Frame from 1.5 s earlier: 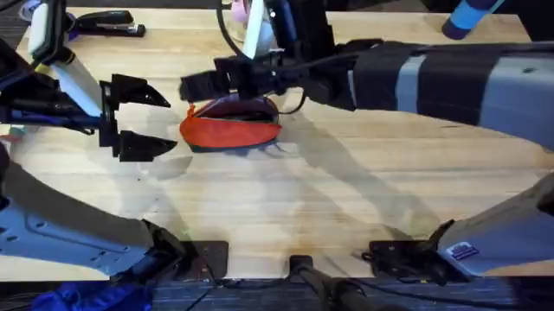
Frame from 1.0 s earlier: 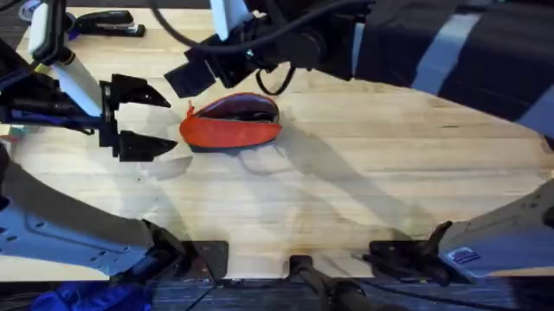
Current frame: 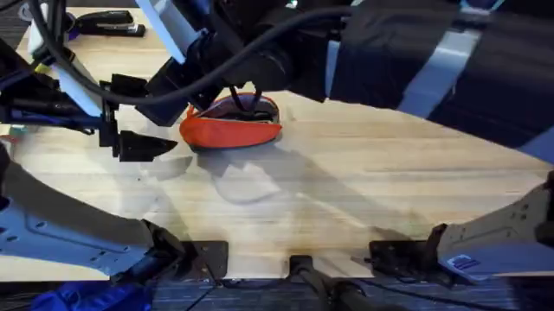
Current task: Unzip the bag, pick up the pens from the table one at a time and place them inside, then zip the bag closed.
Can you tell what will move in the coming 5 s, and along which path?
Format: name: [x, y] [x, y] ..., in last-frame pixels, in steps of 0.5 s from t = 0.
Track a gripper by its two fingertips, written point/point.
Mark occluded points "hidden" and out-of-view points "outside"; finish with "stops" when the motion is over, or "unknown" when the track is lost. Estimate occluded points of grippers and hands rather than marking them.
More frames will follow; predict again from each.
robot's right gripper: [156, 97]/[193, 59] [152, 94]/[196, 64] [162, 110]/[202, 85] [157, 108]/[196, 84] [174, 114]/[206, 94] [183, 111]/[195, 104] [186, 110]/[186, 110] [184, 101]/[184, 101] stops

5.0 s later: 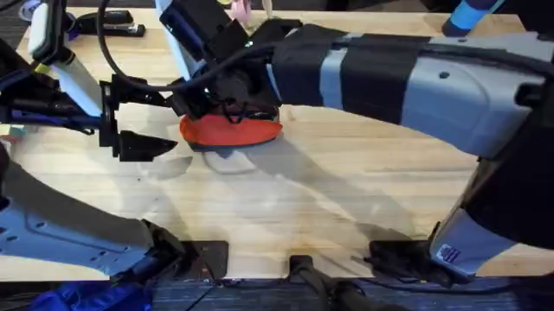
robot's left gripper: [170, 106]/[177, 139] [170, 106]/[177, 139] [184, 101]/[191, 133] [193, 101]/[199, 126] [197, 113]/[198, 113] [198, 112]/[198, 112] [199, 113]/[199, 113] [199, 114]/[199, 114] [199, 115]/[199, 115] [199, 115]/[199, 115] [195, 101]/[202, 130]
robot's right gripper: [183, 100]/[183, 100] [183, 100]/[183, 100] [183, 100]/[183, 100] [183, 100]/[183, 100] [195, 94]/[195, 94] [234, 84]/[234, 84] [265, 82]/[265, 82] [299, 88]/[299, 88] [310, 86]/[310, 86] [309, 64]/[324, 61] [290, 61]/[329, 56]

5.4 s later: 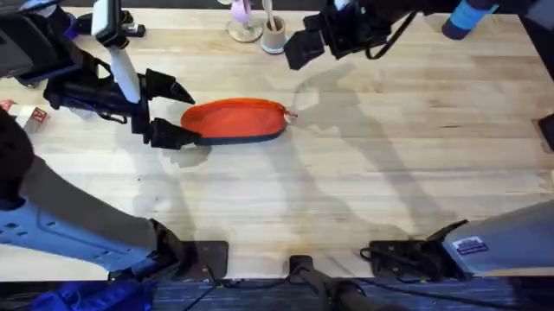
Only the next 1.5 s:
robot's left gripper: [195, 103]/[202, 132] [178, 89]/[189, 120] [134, 60]/[168, 100] [120, 71]/[167, 89]
robot's right gripper: [297, 62]/[336, 52] [327, 68]/[371, 51] [354, 66]/[404, 47] [367, 94]/[415, 83]

